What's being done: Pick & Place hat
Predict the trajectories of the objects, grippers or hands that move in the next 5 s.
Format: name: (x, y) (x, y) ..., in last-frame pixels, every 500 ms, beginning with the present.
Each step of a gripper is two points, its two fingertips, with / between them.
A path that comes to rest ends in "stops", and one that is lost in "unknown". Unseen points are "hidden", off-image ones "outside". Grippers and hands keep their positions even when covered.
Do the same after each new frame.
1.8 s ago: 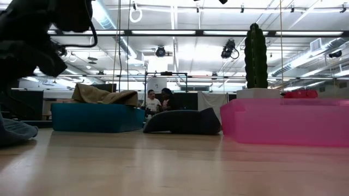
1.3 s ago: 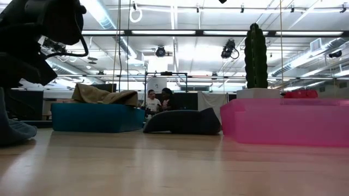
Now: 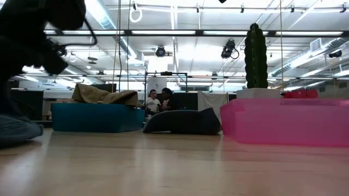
blue denim cap: (15, 127) (73, 57) (130, 15) hidden hidden hidden hidden hidden hidden hidden hidden
robot's left gripper: outside (70, 30)/(71, 30) outside outside outside outside outside outside outside outside outside
robot's right gripper: outside outside/(194, 1) outside/(203, 3) outside/(224, 8) outside outside outside outside outside outside outside

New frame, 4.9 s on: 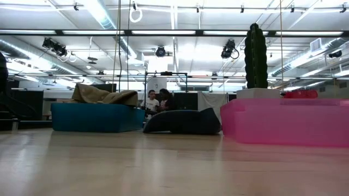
blue denim cap: hidden hidden hidden hidden hidden (254, 5) (263, 22) (278, 50) (287, 74) (289, 91) (293, 98)
robot's right gripper: outside outside outside outside outside outside outside (306, 7)/(307, 7) (311, 42)/(312, 43) (296, 63)/(296, 64) (295, 74)/(295, 74)

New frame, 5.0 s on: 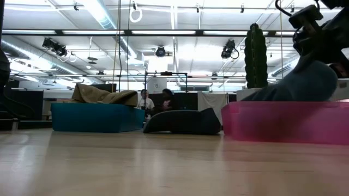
blue denim cap: (293, 98) (305, 103) (311, 108) (312, 111) (313, 113) (314, 118) (311, 122) stops
robot's left gripper: outside outside outside outside outside outside outside (166, 14)/(170, 6) (171, 61)/(166, 60) (174, 91)/(174, 94) (174, 105)/(177, 110)
robot's right gripper: (295, 74)/(295, 74) (305, 83)/(306, 83) (312, 86)/(313, 86) (313, 89)/(329, 98) (317, 90)/(338, 100) (324, 77)/(343, 83) (304, 73)/(307, 75) (263, 38)/(263, 38) (258, 32)/(258, 32) (264, 19)/(264, 20) (267, 15)/(268, 15)

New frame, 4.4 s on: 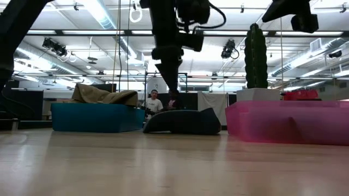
dark navy cap: (183, 122) (183, 122) (183, 122) (183, 122) (183, 110) (184, 98) (183, 58) (181, 12) hidden hidden hidden
robot's left gripper: (175, 86)/(173, 89) (175, 102)/(177, 107) (154, 124)/(154, 132) (159, 124)/(160, 133) (159, 127)/(159, 128) (157, 103)/(157, 103) (158, 48)/(158, 48) outside outside outside outside
robot's right gripper: (263, 21)/(263, 22) (267, 15)/(267, 16) (266, 15)/(266, 16) (263, 13)/(263, 13) (261, 13)/(261, 13) (262, 16)/(262, 16) (261, 21)/(261, 22) outside outside outside outside

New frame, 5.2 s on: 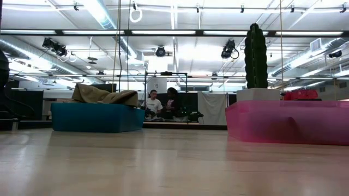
dark navy cap: hidden hidden hidden hidden hidden hidden (282, 28) (305, 58) (302, 83) (309, 93) (296, 95)
robot's right gripper: outside outside outside outside outside outside outside (319, 26)/(319, 26) (304, 58)/(304, 58) (303, 76)/(303, 76) (294, 75)/(294, 76)

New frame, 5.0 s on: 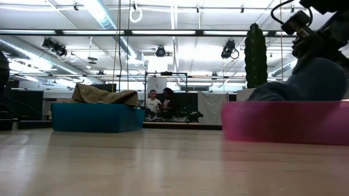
blue denim cap: (304, 124) (301, 123) (300, 123) (292, 123) stops
dark navy cap: (296, 95) (285, 93) (276, 93) (272, 106) (279, 111) stops
robot's right gripper: (294, 75)/(294, 76) (284, 69)/(284, 70) (278, 67)/(279, 68) (278, 90)/(279, 91) (289, 100)/(297, 106) (287, 84)/(313, 101) (299, 75)/(322, 88) (297, 72)/(312, 80) (304, 56)/(304, 56) (308, 42)/(308, 43) (313, 40)/(314, 41)

